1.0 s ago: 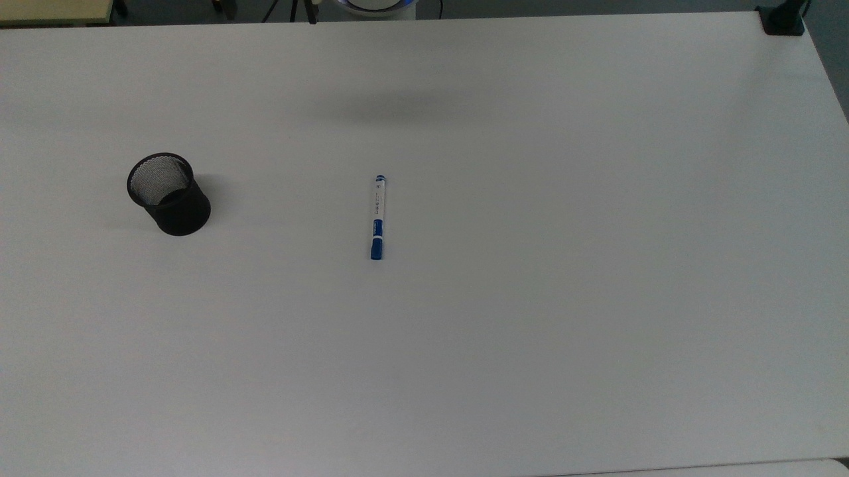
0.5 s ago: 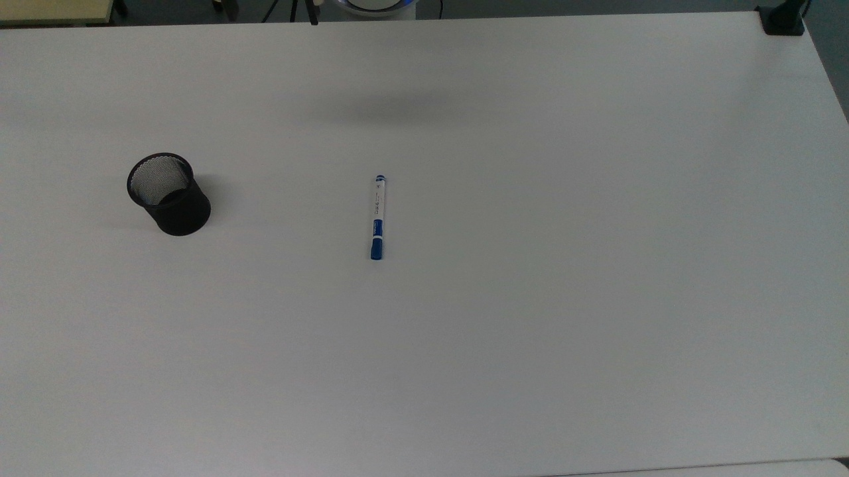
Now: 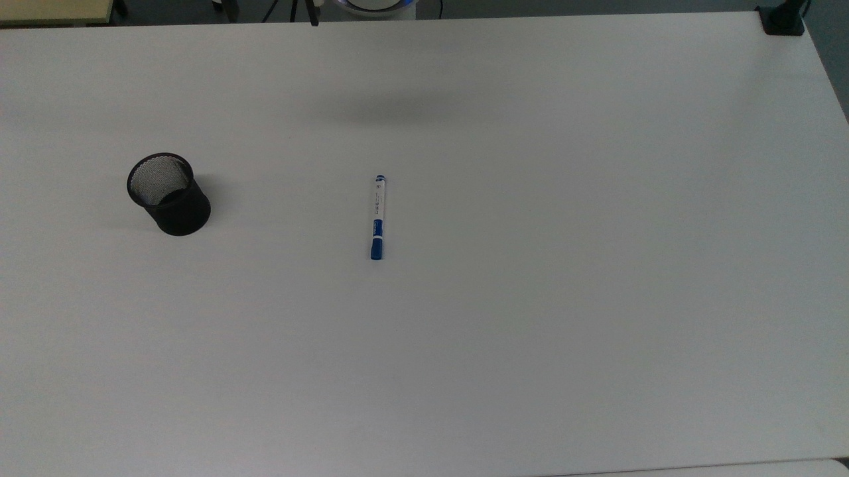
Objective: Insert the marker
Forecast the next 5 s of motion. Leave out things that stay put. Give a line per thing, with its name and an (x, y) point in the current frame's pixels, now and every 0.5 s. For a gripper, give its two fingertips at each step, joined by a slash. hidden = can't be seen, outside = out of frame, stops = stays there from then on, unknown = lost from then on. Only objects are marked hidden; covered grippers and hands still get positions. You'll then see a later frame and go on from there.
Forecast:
blue and white marker: (378, 217) (378, 217) (378, 217) (378, 217) (378, 217) (375, 216) (311, 163) (202, 150) (150, 173) (155, 185) (164, 192)
gripper: (238, 20)/(312, 22) (275, 85)/(346, 77) (330, 187)/(394, 188) (339, 232)/(397, 234) (344, 247)/(394, 248) (367, 254)/(379, 254) (300, 194)/(313, 197) (166, 179)/(180, 182) (122, 205)/(136, 208) (126, 210)/(140, 213) (115, 202)/(136, 208)

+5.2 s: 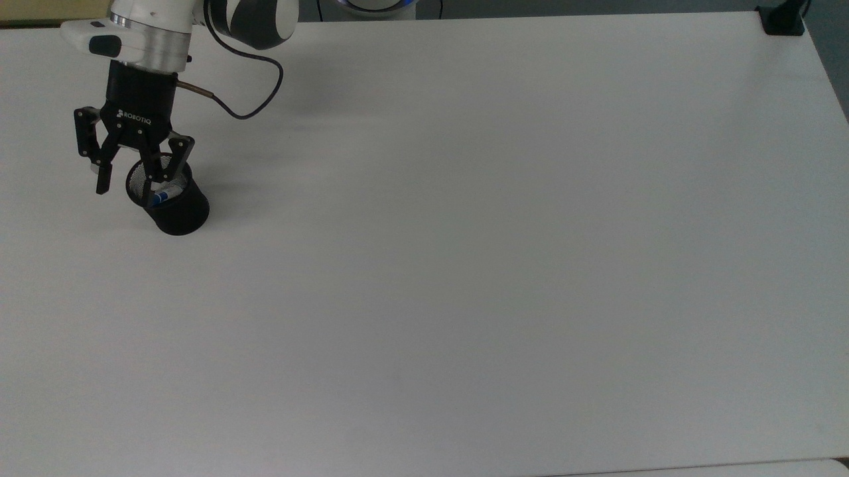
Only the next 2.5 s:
gripper: (104, 196)/(143, 208) (88, 173)/(154, 192) (71, 93)/(139, 112) (148, 33)/(213, 41) (236, 38)/(307, 42) (232, 40)/(305, 45)

